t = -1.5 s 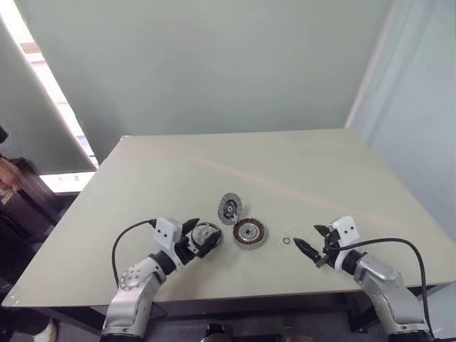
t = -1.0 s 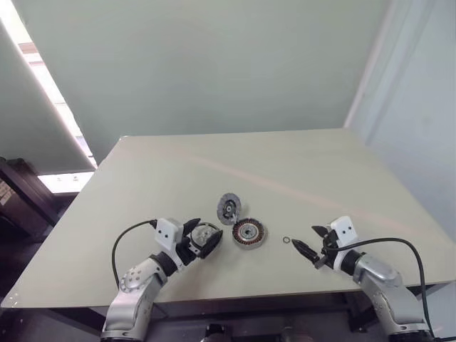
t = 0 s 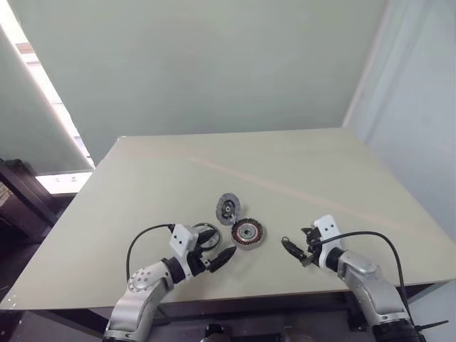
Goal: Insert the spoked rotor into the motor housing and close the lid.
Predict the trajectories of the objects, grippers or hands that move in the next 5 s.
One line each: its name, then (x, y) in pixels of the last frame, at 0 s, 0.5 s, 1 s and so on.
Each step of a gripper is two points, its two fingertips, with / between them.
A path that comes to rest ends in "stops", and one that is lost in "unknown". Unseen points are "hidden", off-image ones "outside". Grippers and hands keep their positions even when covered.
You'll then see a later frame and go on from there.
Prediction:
small metal ring washer: (286, 240) (286, 240) (286, 240) (278, 232) (268, 222) (249, 229) (246, 232) stops
left gripper: (216, 231)/(236, 247) (218, 233)/(238, 250) (220, 236)/(239, 253) (219, 236)/(237, 254) (217, 237)/(235, 254) (213, 236)/(232, 252) (211, 239)/(230, 255) stops
right gripper: (281, 240)/(301, 229) (279, 242)/(296, 232) (277, 243)/(291, 235) (273, 234)/(280, 230) (266, 224)/(269, 221) (250, 230)/(253, 227) (245, 232)/(248, 229) stops

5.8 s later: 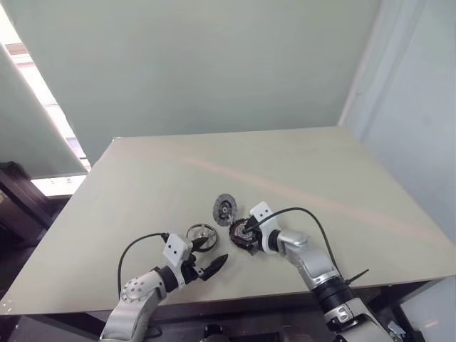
spoked metal rotor: (202, 237) (202, 237) (202, 237) (202, 237) (203, 236) (204, 234) (205, 232) (187, 241) (213, 231) (235, 220) (239, 223)
left gripper: (209, 238)/(228, 254) (209, 237)/(228, 254) (207, 236)/(227, 252) (195, 241)/(215, 248) (195, 241)/(210, 245) (199, 240)/(207, 243) (202, 237)/(204, 240) (182, 247)/(185, 249) (205, 237)/(209, 240) (227, 227)/(229, 230) (232, 226)/(234, 229)
right gripper: (232, 238)/(242, 223) (234, 230)/(245, 223) (241, 232)/(246, 228) (241, 226)/(245, 223) (243, 228)/(247, 226) (246, 233)/(249, 230) (247, 237)/(250, 234) (249, 239)/(252, 236) (258, 241)/(261, 238) (265, 242)/(268, 239) (266, 241)/(268, 238)

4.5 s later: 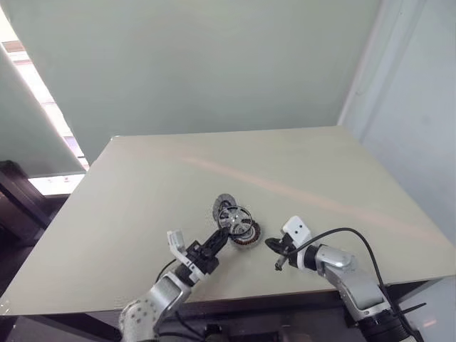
spoked metal rotor: (235, 220) (239, 223) (242, 226) (244, 230) stops
round grey motor lid: (224, 209) (224, 209) (224, 209) (224, 210) (231, 207) (237, 204) stops
left gripper: (227, 227)/(229, 230) (232, 226)/(234, 229) (236, 226)/(239, 229) (239, 222)/(242, 225) (234, 219)/(239, 220) (214, 217)/(227, 215) (190, 213)/(210, 212) (187, 216)/(207, 214) (188, 220)/(208, 220) (191, 224)/(211, 225) (193, 226)/(213, 227)
right gripper: (265, 242)/(268, 239) (266, 241)/(268, 238) (266, 241)/(269, 238) (266, 241)/(269, 238) (266, 241)/(269, 238) (258, 230)/(261, 227) (245, 220)/(248, 216) (240, 237)/(249, 226) (247, 258)/(257, 231) (252, 263)/(257, 231) (249, 254)/(253, 228)

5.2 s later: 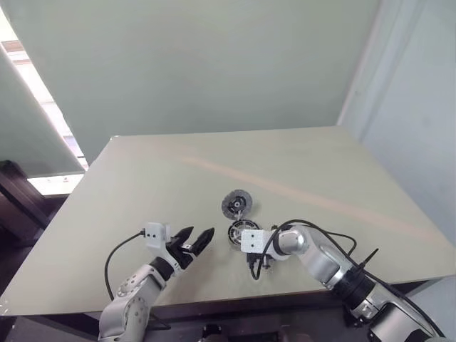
spoked metal rotor: (244, 233) (247, 233) (244, 237) (239, 241) stops
round motor housing with copper coils: (244, 234) (247, 235) (244, 238) (239, 243) stops
round grey motor lid: (237, 204) (252, 206) (256, 211) (259, 219) (260, 221) (261, 220) (261, 220) (261, 219) (260, 221) (258, 225) (262, 226)
left gripper: (193, 227)/(214, 228) (193, 227)/(214, 228) (189, 225)/(210, 226) (182, 225)/(203, 224) (181, 225)/(202, 225) (180, 224)/(202, 224) (180, 224)/(202, 223) (180, 222)/(202, 222) (180, 224)/(202, 224) (181, 227)/(203, 227) (187, 237)/(208, 244)
right gripper: (247, 249)/(251, 227) (245, 246)/(251, 225) (240, 250)/(250, 228) (231, 253)/(246, 231) (227, 252)/(245, 232) (227, 256)/(245, 232) (225, 268)/(242, 232) (231, 276)/(241, 232) (233, 272)/(241, 233) (234, 258)/(240, 231) (232, 256)/(244, 231)

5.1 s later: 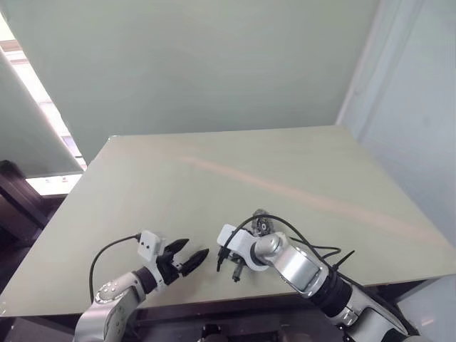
spoked metal rotor: (239, 242) (231, 248) (232, 248) (233, 248) (233, 248) (233, 248) (233, 248) (233, 248) (233, 248) (233, 248) hidden
round motor housing with copper coils: (239, 244) (231, 250) stops
round grey motor lid: (263, 226) (260, 234) (260, 235) (261, 237) (249, 240) (240, 243) (238, 245) (237, 245) (236, 245) stops
left gripper: (189, 239)/(209, 249) (194, 244)/(213, 258) (193, 246)/(212, 259) (196, 246)/(207, 252) (199, 243)/(202, 246) (199, 242)/(201, 244) (199, 241)/(201, 243) (200, 241)/(203, 243) (201, 242)/(203, 244) stops
right gripper: (232, 256)/(245, 232) (220, 258)/(240, 237) (212, 268)/(239, 232) (256, 187)/(266, 167) (261, 223)/(271, 204) (233, 234)/(245, 215) (229, 237)/(242, 215) (233, 247)/(242, 224) (232, 254)/(242, 231) (230, 254)/(240, 233) (228, 255)/(238, 236)

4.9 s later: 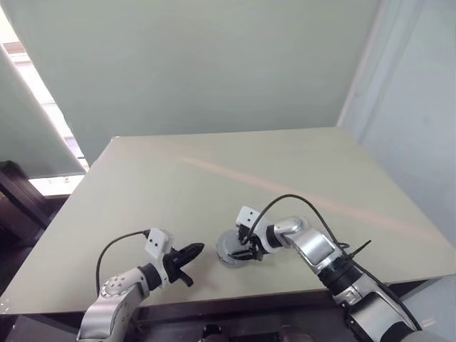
left gripper: (202, 243)/(204, 245) (205, 245)/(207, 247) (207, 247)/(209, 249) (207, 246)/(209, 248) (208, 246)/(210, 248) (211, 244)/(213, 247) (212, 244)/(214, 247) (212, 244)/(215, 247) (213, 244)/(215, 247) (214, 244)/(216, 247) (219, 252)/(221, 254)

